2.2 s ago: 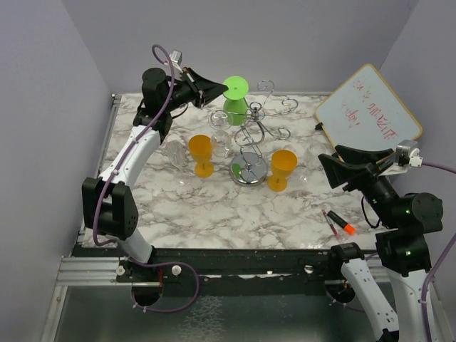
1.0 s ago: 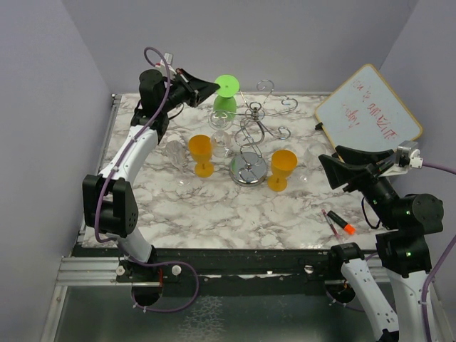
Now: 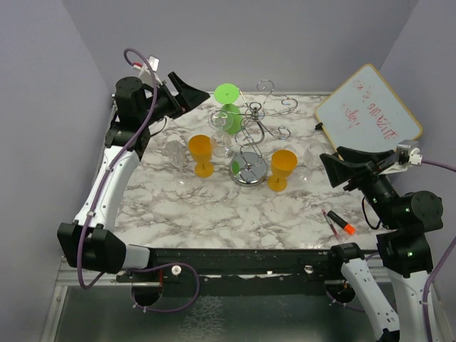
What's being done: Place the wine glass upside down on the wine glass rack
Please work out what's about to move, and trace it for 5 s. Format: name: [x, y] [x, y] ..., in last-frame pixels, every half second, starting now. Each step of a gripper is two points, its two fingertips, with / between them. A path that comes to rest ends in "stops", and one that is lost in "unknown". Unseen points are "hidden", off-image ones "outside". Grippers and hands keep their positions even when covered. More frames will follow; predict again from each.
clear champagne flute: [178, 162] [178, 162] [178, 162] [178, 161] [173, 150] [175, 129] [193, 82] [219, 44] [267, 47] [276, 51] [276, 53]
robot's left gripper: [195, 100]/[208, 94] [171, 134]/[180, 132] [172, 147]/[181, 146] [181, 148]/[187, 148] [182, 149]/[182, 149] [165, 121]/[165, 121] [152, 72]/[152, 72] [204, 45]/[204, 45] [240, 50]/[240, 50] [245, 60]/[245, 60] [242, 65]/[242, 65]
robot's right gripper: [323, 152]/[338, 146] [322, 147]/[335, 147] [321, 146]/[334, 147] [321, 147]/[334, 148] [321, 148]/[334, 149] [318, 145]/[329, 146] [306, 123]/[313, 123] [308, 91]/[309, 96] [295, 66]/[294, 70] [293, 43]/[291, 45] [293, 40]/[291, 41]

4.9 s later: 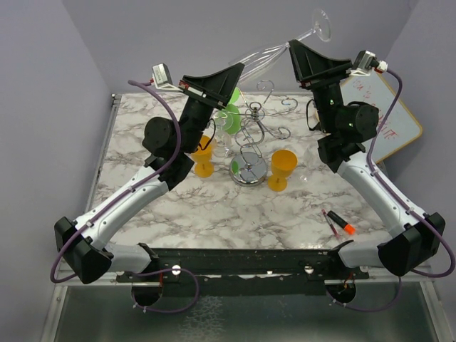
clear champagne flute: [275, 52] [281, 59] [287, 75] [293, 112] [292, 147] [286, 156] [281, 162] [279, 166] [277, 169] [273, 167] [271, 167]
robot's left gripper: [242, 63]/[242, 63] [247, 69]/[247, 69] [251, 87]/[247, 82] [226, 109]/[230, 121] [260, 117]/[268, 123] [279, 133]/[283, 129] [277, 144]/[279, 142] [275, 148]/[275, 148] [272, 152]/[272, 152] [267, 151]/[267, 151] [265, 150]/[266, 147]
robot's right gripper: [293, 41]/[291, 42] [293, 38]/[292, 39] [301, 49]/[300, 50] [297, 88]/[297, 88] [286, 136]/[287, 133] [276, 147]/[278, 143] [268, 156]/[269, 152] [266, 160]/[267, 157] [271, 173]/[274, 161] [266, 166]/[268, 161] [264, 164]/[265, 161]

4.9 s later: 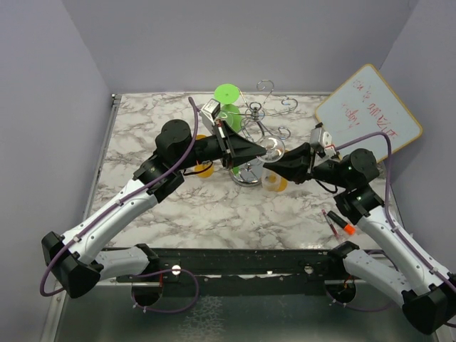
clear champagne flute: [271, 167] [269, 167] [265, 162] [257, 159] [249, 155] [246, 159] [245, 161] [246, 160] [248, 158] stops
robot's left gripper: [266, 150]/[266, 150] [245, 145]/[253, 136] [212, 125]/[233, 131] [196, 117]/[222, 123] [196, 117]/[222, 123] [196, 117]/[222, 123] [196, 118]/[222, 124] [195, 119]/[221, 124] [195, 120]/[221, 125] [195, 121]/[220, 126] [191, 114]/[218, 121]
robot's right gripper: [264, 164]/[265, 161] [264, 161]/[265, 159] [263, 150]/[264, 148] [255, 150]/[256, 148] [247, 147]/[249, 146] [243, 148]/[245, 146] [239, 151]/[240, 150] [245, 152]/[247, 150] [247, 150]/[249, 149] [246, 153]/[250, 149] [256, 162]/[263, 154]

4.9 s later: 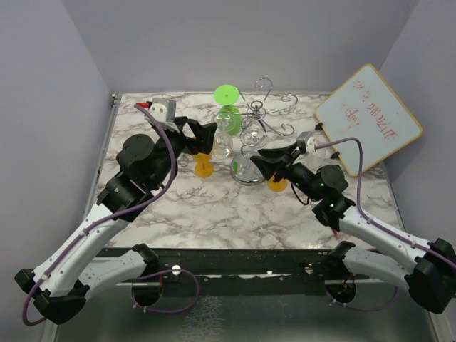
large clear wine glass: [312, 160] [312, 160] [312, 160] [312, 160] [312, 160] [312, 159] [314, 158] [316, 155] [340, 142] [364, 130] [376, 121]
robot's left gripper: [189, 117]/[216, 123] [217, 105]/[239, 122] [272, 116]/[287, 136] [281, 129]/[294, 153] [260, 126]/[277, 152] [254, 133]/[271, 156] [254, 131]/[271, 154] [254, 130]/[272, 151] [277, 117]/[297, 125] [300, 110]/[315, 104] [329, 109]/[342, 95]
robot's right gripper: [252, 156]/[258, 150] [282, 161]/[292, 157] [306, 161]/[320, 166] [307, 152]/[322, 158] [323, 145]/[334, 151] [321, 151]/[324, 152] [324, 153]/[326, 154] [335, 154]/[336, 154] [361, 148]/[362, 149] [395, 142]/[395, 143] [404, 137]/[404, 138]

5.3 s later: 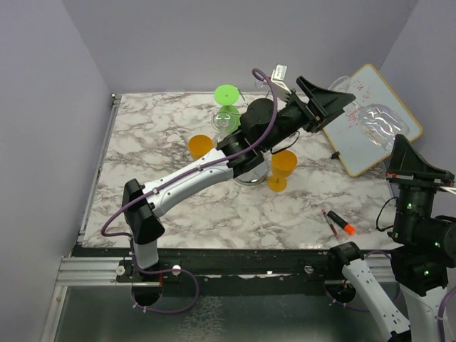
large clear wine glass: [373, 118] [369, 115] [349, 116] [324, 119] [302, 138] [287, 173] [286, 178] [289, 179] [290, 178] [305, 160] [317, 141]
robot's left gripper: [342, 107]/[352, 94] [349, 91]/[354, 84] [349, 81]/[349, 81] [320, 88]/[320, 88] [311, 116]/[311, 116] [303, 157]/[303, 157] [304, 164]/[304, 164] [308, 164]/[308, 164] [306, 154]/[310, 165] [281, 144]/[295, 171] [249, 127]/[272, 148]
robot's right gripper: [401, 133]/[401, 134] [394, 134]/[395, 134] [380, 134]/[384, 135] [359, 156]/[372, 155] [333, 159]/[348, 148] [297, 168]/[303, 152] [289, 170]/[290, 162] [287, 172]/[287, 166] [288, 167]/[288, 166] [304, 150]/[304, 150] [321, 131]/[322, 131]

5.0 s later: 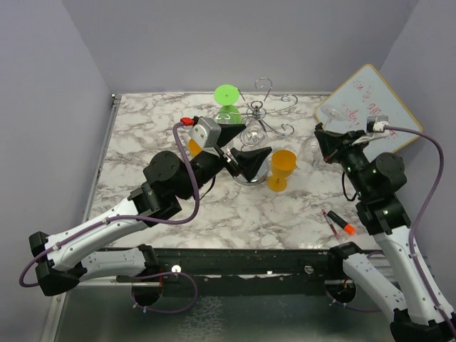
large clear wine glass: [318, 140] [299, 139] [286, 143] [281, 145] [277, 148] [275, 153] [276, 156] [278, 158] [279, 159] [280, 155] [279, 150]
robot's right gripper: [319, 130]/[320, 130] [301, 127]/[302, 127] [286, 132]/[287, 132] [280, 136]/[280, 136] [276, 140]/[276, 140] [273, 144]/[274, 144] [273, 147]/[273, 147] [278, 150]/[278, 150] [280, 148]/[281, 147] [281, 150]/[286, 148] [290, 155]/[298, 151]

